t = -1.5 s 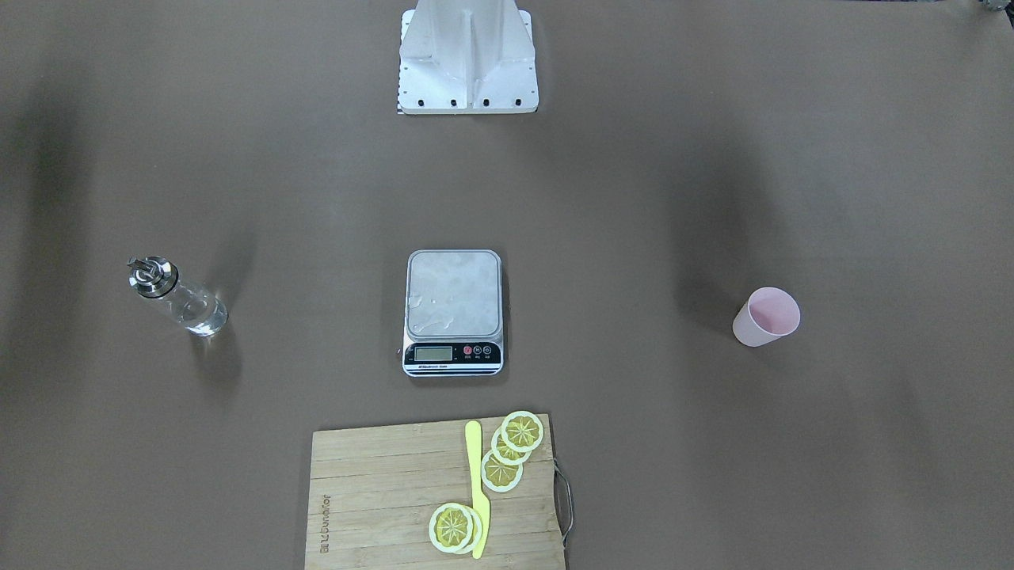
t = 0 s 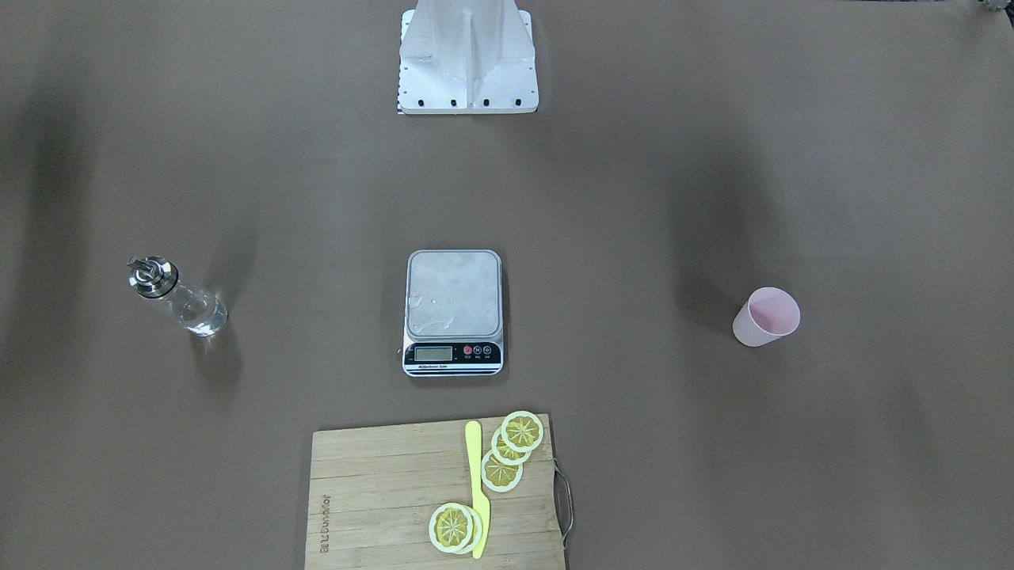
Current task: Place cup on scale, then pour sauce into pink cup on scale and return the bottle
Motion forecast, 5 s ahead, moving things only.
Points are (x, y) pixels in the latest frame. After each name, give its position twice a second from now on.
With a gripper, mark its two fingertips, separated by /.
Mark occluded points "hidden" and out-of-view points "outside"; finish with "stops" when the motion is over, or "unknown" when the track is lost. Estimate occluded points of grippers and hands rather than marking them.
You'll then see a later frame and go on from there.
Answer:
pink cup: (767, 317) (767, 317) (767, 317) (767, 317) (767, 317) (767, 317) (767, 317) (767, 317) (762, 315) (734, 308) (649, 294)
robot's left gripper: outside outside outside outside outside (1008, 313)/(945, 286) (877, 305)/(823, 291) (823, 319)/(777, 310) (797, 323)/(776, 319) (782, 318)/(781, 317) (709, 308)/(708, 308)

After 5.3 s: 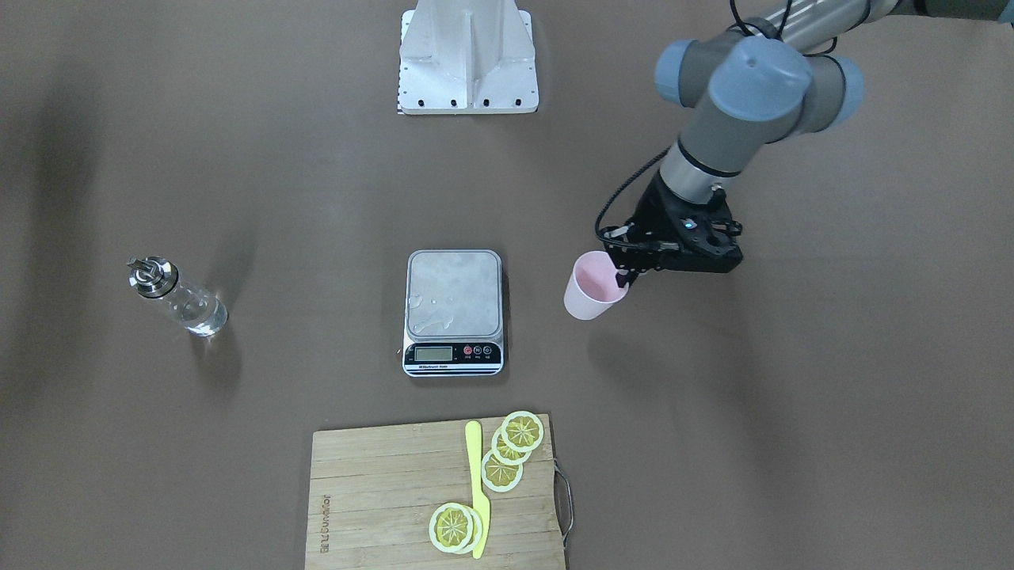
pink cup: (594, 285) (490, 263) (455, 270) stops
robot's left gripper: (622, 289)/(621, 289) (511, 263)/(509, 264) (475, 273)/(473, 273) (474, 276)/(472, 276) (472, 276)/(471, 276) (500, 268)/(452, 266) (669, 273)/(601, 258) (935, 298)/(856, 278) outside outside outside
robot's right gripper: outside outside outside outside outside outside outside outside (39, 204)/outside (89, 237)/(36, 286) (139, 278)/(89, 325)

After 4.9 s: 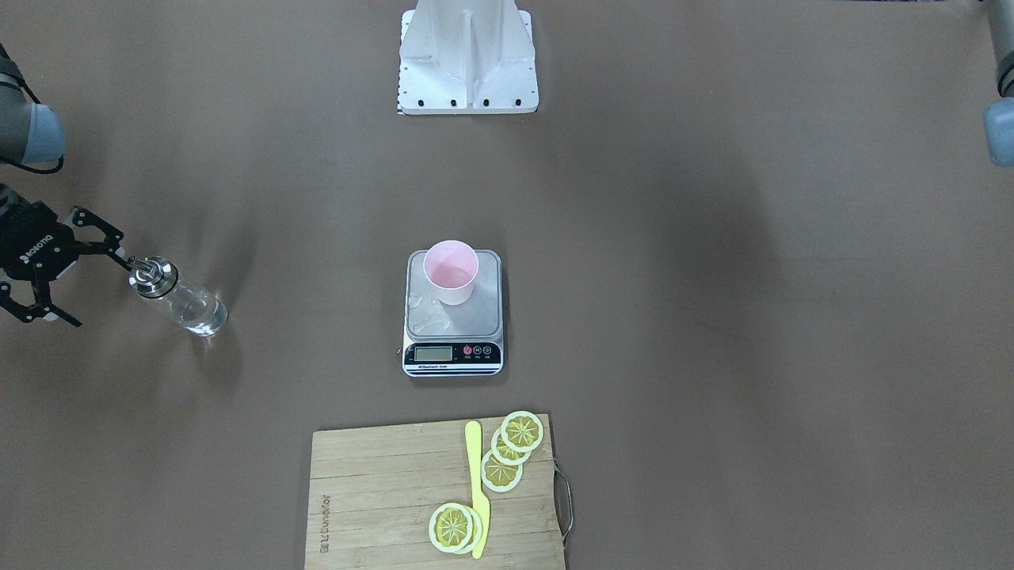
robot's right gripper: (130, 273)/(79, 321) (171, 279)/(125, 326) (192, 282)/(148, 327) (195, 281)/(151, 327) (198, 280)/(155, 325) (208, 276)/(166, 322) (213, 276)/(173, 322) (215, 278)/(174, 324) (213, 287)/(179, 325) (209, 295)/(179, 327) (201, 300)/(169, 332)

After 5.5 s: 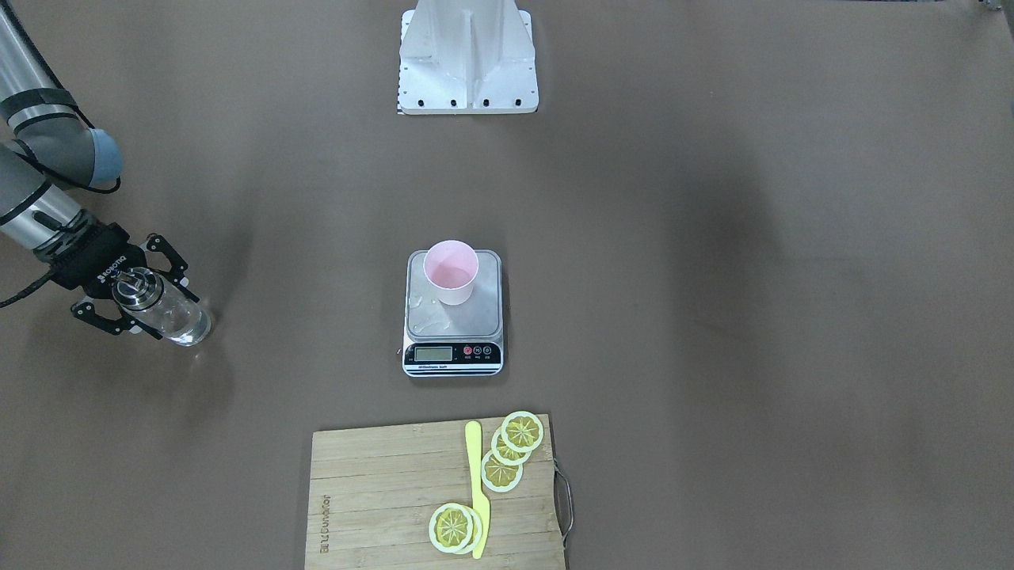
clear glass bottle with metal spout: (163, 307) (169, 316) (175, 326) (188, 324) (223, 293) (257, 262) (276, 244) (292, 228) (309, 225) (326, 224) (336, 222)
robot's right gripper: (191, 305)/(158, 337) (191, 320)/(154, 351) (197, 336)/(156, 365) (226, 310)/(184, 335) (245, 281)/(206, 305) (266, 258)/(232, 280) (274, 240)/(244, 262) (284, 225)/(258, 246) (302, 219)/(279, 241) (314, 220)/(293, 242) (326, 214)/(306, 237)

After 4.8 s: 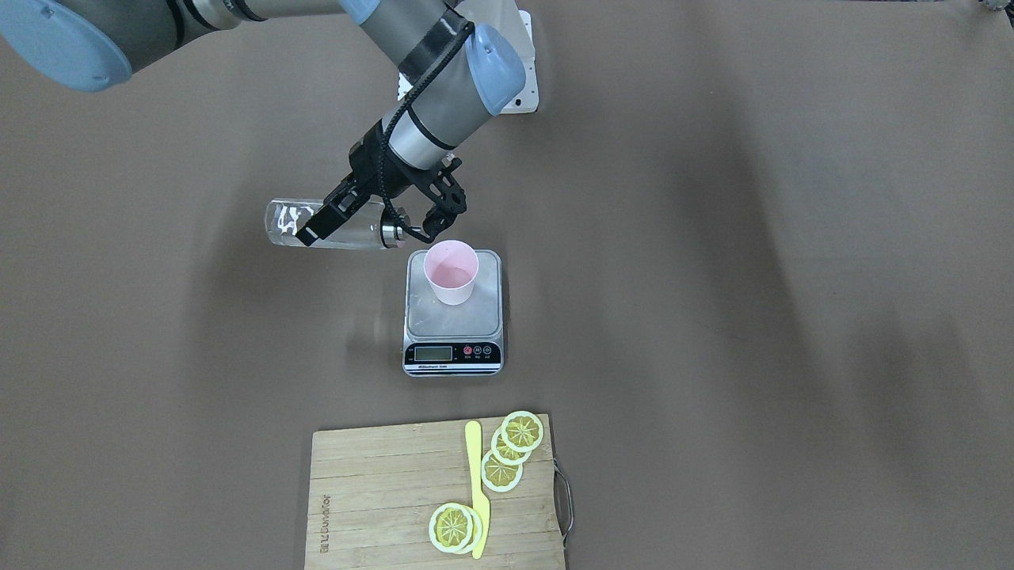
clear glass bottle with metal spout: (336, 223) (330, 217) (320, 209) (316, 205) (312, 200) (309, 198) (308, 201) (306, 211) (304, 221) (295, 229) (267, 232)
robot's right gripper: (323, 217)/(302, 240) (320, 209)/(300, 232) (303, 198)/(283, 221) (295, 194)/(275, 217) (291, 188)/(270, 210) (293, 186)/(272, 209) (293, 187)/(273, 209) (303, 195)/(282, 218) (301, 211)/(279, 233) (290, 228)/(261, 250) (272, 233)/(237, 257)

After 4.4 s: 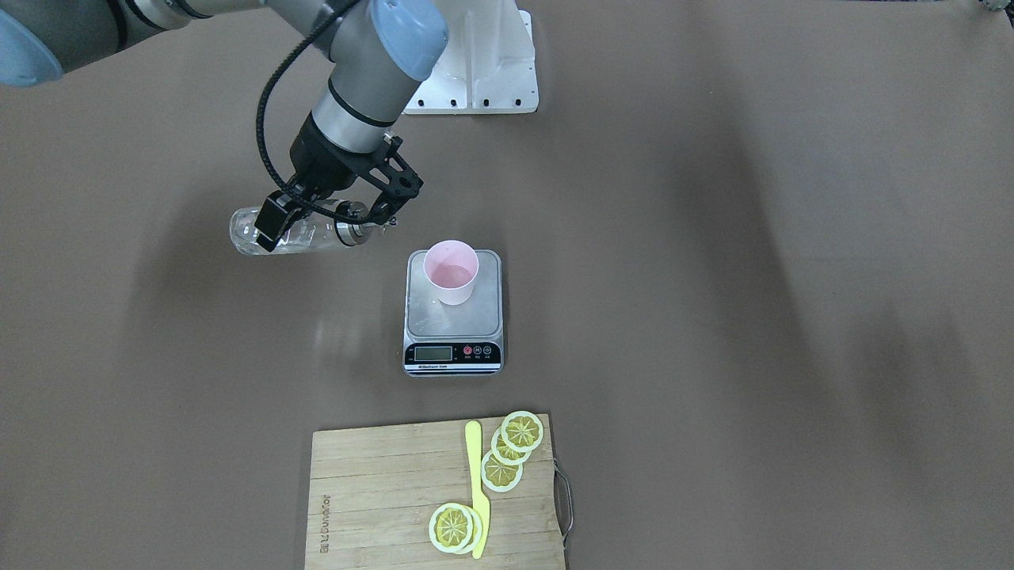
clear glass bottle with metal spout: (303, 228) (275, 231) (247, 235) (223, 239) (209, 246) (200, 260) (194, 279) (188, 298) (191, 298) stops
robot's right gripper: (293, 224)/(265, 246) (278, 230)/(244, 254) (256, 242)/(216, 271) (243, 243)/(203, 274) (234, 245)/(197, 278) (228, 269)/(193, 302) (226, 288)/(193, 321) (218, 296)/(186, 329) (221, 295)/(190, 327) stops

